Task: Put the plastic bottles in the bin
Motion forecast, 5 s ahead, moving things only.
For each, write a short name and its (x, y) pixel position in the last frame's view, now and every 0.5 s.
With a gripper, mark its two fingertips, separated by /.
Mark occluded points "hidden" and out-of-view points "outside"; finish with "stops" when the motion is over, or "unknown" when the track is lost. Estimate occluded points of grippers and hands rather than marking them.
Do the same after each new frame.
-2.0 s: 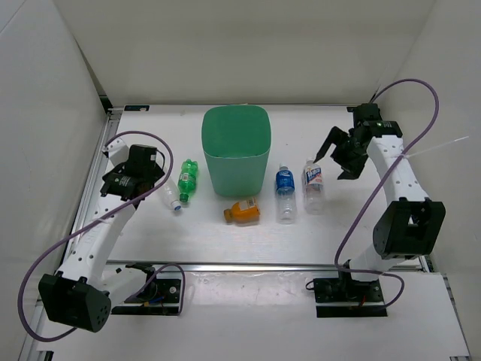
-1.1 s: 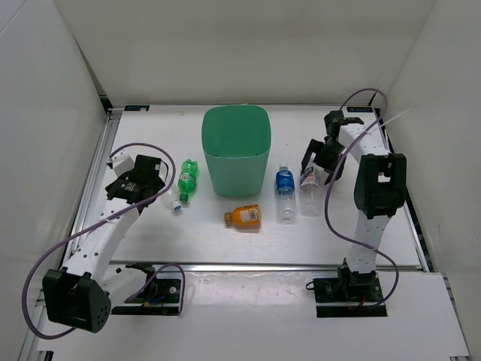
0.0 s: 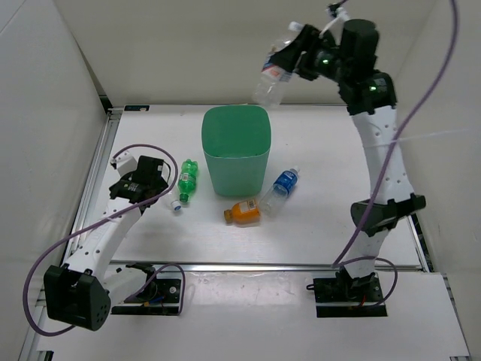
clear bottle with white, blue and orange label: (276, 66) (230, 151) stops
clear unlabelled bottle: (170, 193) (170, 193) (170, 193) (171, 192) (193, 162) (231, 109) (247, 152) (250, 160) stops
clear bottle with blue label: (280, 192) (280, 192) (280, 192) (280, 192) (280, 192) (280, 192) (280, 192) (280, 192) (287, 180) (310, 133) (267, 91)
green bottle: (188, 180) (188, 180) (188, 180) (191, 180) (194, 180) (190, 180) (179, 180) (170, 180) (166, 180) (169, 180) (173, 180)
robot's left gripper: (133, 202)/(155, 186) (136, 199)/(158, 184) (146, 186)/(167, 174) (159, 183)/(176, 173) (144, 147)/(154, 138) (213, 72)/(228, 64) (204, 111)/(231, 102) (147, 152)/(171, 137) (129, 183)/(151, 169) (124, 194)/(143, 178) (128, 189)/(148, 174)
robot's right gripper: (272, 59)/(285, 64) (240, 98)/(262, 103) (278, 78)/(302, 84) (286, 85)/(309, 92) (286, 88)/(310, 95) (285, 92)/(309, 100) (311, 112)/(329, 130) (284, 164)/(302, 181) (277, 189)/(292, 200) (305, 127)/(319, 138) (259, 78)/(273, 84)

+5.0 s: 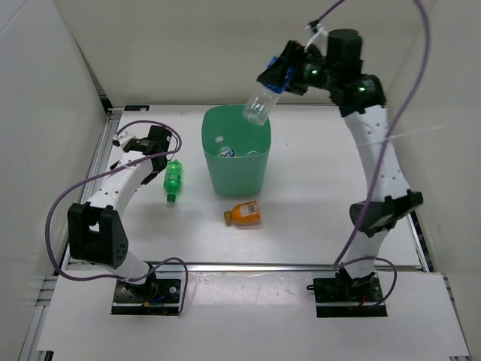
clear bottle with blue label: (268, 90) (221, 146) (218, 149) stops
green bottle: (173, 180) (171, 180) (166, 180) (170, 171) (164, 139) (184, 98) (225, 137) (238, 149) stops
robot's left gripper: (128, 189)/(148, 174) (141, 185)/(162, 171) (155, 192)/(175, 182) (162, 185)/(175, 178) (159, 160)/(173, 151) (200, 115)/(219, 105) (203, 124)/(231, 116) (142, 157)/(167, 140) (119, 193)/(141, 172) (120, 197)/(143, 178) (117, 198)/(142, 180)
robot's right gripper: (258, 78)/(273, 84) (252, 93)/(272, 100) (273, 89)/(294, 96) (274, 95)/(296, 102) (274, 97)/(296, 104) (280, 99)/(302, 108) (290, 112)/(310, 124) (221, 198)/(239, 178) (235, 240)/(244, 214) (238, 227)/(249, 203) (233, 223)/(248, 202)

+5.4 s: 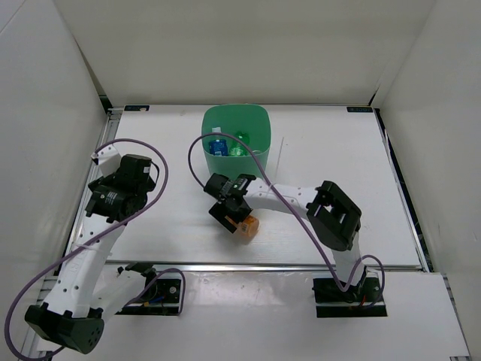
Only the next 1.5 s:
orange bottle: (243, 224) (239, 211) (248, 127) (239, 134)
robot's right gripper: (235, 228)/(250, 210) (221, 221)/(233, 208) (226, 99)/(246, 92) (228, 117)/(256, 111)

